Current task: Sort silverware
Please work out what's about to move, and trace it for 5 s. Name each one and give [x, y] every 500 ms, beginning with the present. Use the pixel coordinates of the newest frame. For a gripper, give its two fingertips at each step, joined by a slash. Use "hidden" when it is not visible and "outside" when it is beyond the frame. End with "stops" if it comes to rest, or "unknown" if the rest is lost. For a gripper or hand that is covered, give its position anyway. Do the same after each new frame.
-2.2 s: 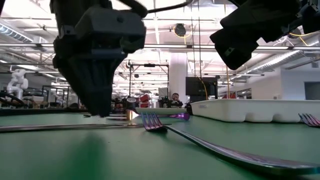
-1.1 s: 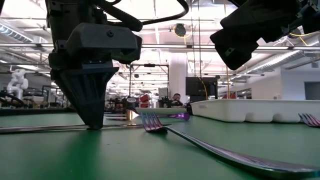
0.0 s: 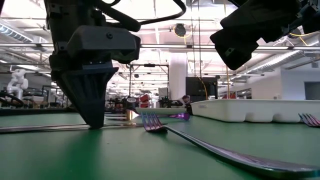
iridescent table knife: [82, 127] [81, 123] [81, 118] [80, 114] [106, 94] [132, 74] [154, 58] [159, 55] [165, 52] [177, 51] [209, 55]
robot's left gripper: [93, 128]/[97, 130] [90, 130]/[93, 132] [90, 131]/[92, 132] [95, 118]/[97, 118] [126, 73]/[129, 72] [157, 53]/[159, 52] [158, 53]/[161, 52] [168, 46]/[171, 44] [169, 47]/[172, 46] [171, 44]/[176, 42] [145, 23]/[152, 19]
robot's right gripper: [221, 26]/[213, 38] [221, 26]/[213, 38] [221, 26]/[213, 38] [221, 26]/[213, 38] [194, 51]/[195, 59] [178, 24]/[180, 37] [179, 34]/[185, 51] [177, 37]/[184, 52] [174, 29]/[180, 44] [176, 44]/[176, 44] [205, 40]/[205, 40]

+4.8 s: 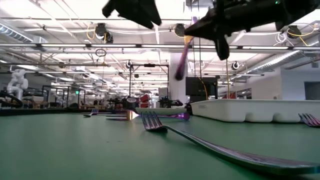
iridescent table knife: [186, 49] [243, 63] [255, 84] [258, 89] [261, 96] hidden hidden hidden hidden hidden hidden
robot's left gripper: [153, 28]/[160, 24] [131, 38]/[137, 35] [155, 28]/[157, 21] [157, 26]/[158, 19] [156, 29]/[157, 22] [156, 30]/[157, 23] [156, 30]/[157, 23] [144, 46]/[145, 41] [136, 79]/[138, 79] [120, 79]/[120, 79] [97, 93]/[97, 94]
robot's right gripper: [184, 34]/[184, 34] [230, 53]/[230, 54] [236, 79]/[236, 79] [239, 86]/[239, 86] [247, 97]/[247, 97] [249, 105]/[249, 105] [242, 101]/[246, 104] [228, 76]/[231, 80] [220, 46]/[221, 51] [217, 36]/[217, 41] [223, 22]/[219, 29]

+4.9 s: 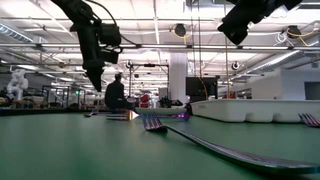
iridescent table knife: [96, 113] [96, 113] [96, 113] [96, 113] [96, 113] [94, 112] [93, 106] [93, 104] [98, 109] [102, 114] [102, 114]
robot's left gripper: [100, 90]/[100, 91] [93, 100]/[90, 102] [85, 109]/[82, 110] [87, 110]/[84, 111] [84, 116]/[81, 117] [86, 113]/[85, 114] [93, 106]/[93, 106] [96, 99]/[96, 99] [103, 102]/[103, 102] [92, 101]/[91, 102] [93, 108]/[92, 109]
robot's right gripper: [221, 22]/[218, 29] [230, 26]/[224, 34] [234, 24]/[228, 33] [235, 28]/[229, 35] [235, 28]/[229, 35] [235, 28]/[229, 35] [235, 28]/[229, 35] [229, 32]/[224, 39] [206, 56]/[204, 59] [198, 72]/[196, 75] [200, 74]/[198, 77]

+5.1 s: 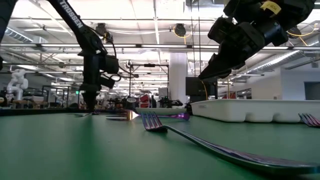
iridescent table knife: [102, 114] [102, 114] [99, 114] [100, 114] [102, 114] [102, 114] [102, 114] [102, 114] [102, 113] [104, 111] [108, 99]
robot's left gripper: [92, 109]/[91, 110] [89, 116]/[88, 116] [89, 116]/[88, 116] [88, 107]/[88, 107] [99, 92]/[98, 92] [107, 105]/[105, 106] [101, 112]/[99, 113] [97, 118]/[95, 118] [97, 116]/[96, 116] [100, 113]/[100, 113] [103, 103]/[103, 103]
robot's right gripper: [201, 75]/[198, 77] [202, 74]/[199, 77] [202, 74]/[199, 77] [202, 74]/[199, 77] [193, 64]/[192, 68] [197, 70]/[195, 73] [198, 72]/[196, 75] [198, 72]/[197, 75] [199, 72]/[197, 76] [198, 72]/[197, 76] [195, 68]/[193, 72]

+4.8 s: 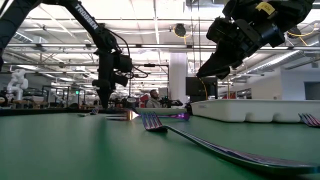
iridescent table knife: [106, 109] [110, 84] [115, 60] [127, 56] [139, 53] [143, 51] [145, 49] [158, 60] [182, 73] [218, 71] [238, 75]
robot's left gripper: [105, 107]/[105, 107] [98, 95]/[97, 94] [116, 61]/[115, 61] [135, 52]/[134, 53] [141, 53]/[140, 54] [141, 54]/[140, 54] [142, 53]/[140, 54] [146, 47]/[140, 51] [120, 18]/[114, 11] outside outside
robot's right gripper: [198, 72]/[196, 75] [185, 59]/[185, 63] [181, 49]/[184, 60] [174, 24]/[176, 43] [162, 37]/[165, 56] [160, 40]/[161, 50] [160, 40]/[160, 45] [164, 55]/[164, 55] [196, 65]/[196, 65] [230, 59]/[230, 59] [246, 69]/[246, 69]

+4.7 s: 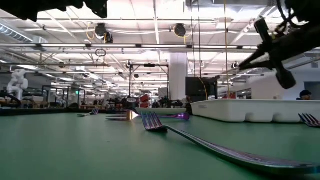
iridescent table knife: [233, 71] [241, 77] [250, 84] hidden hidden hidden hidden hidden hidden hidden hidden
robot's left gripper: outside outside outside outside outside outside [110, 16]/outside [67, 26]/[69, 6] outside outside outside
robot's right gripper: [238, 67]/[238, 67] [249, 69]/[249, 69] [263, 77]/[263, 77] [275, 89]/[275, 89] [278, 98]/[278, 98] [274, 97]/[281, 100] [257, 70]/[263, 75] [225, 32]/[227, 38] [212, 42]/[213, 47] [229, 40]/[227, 48] [237, 27]/[234, 37]

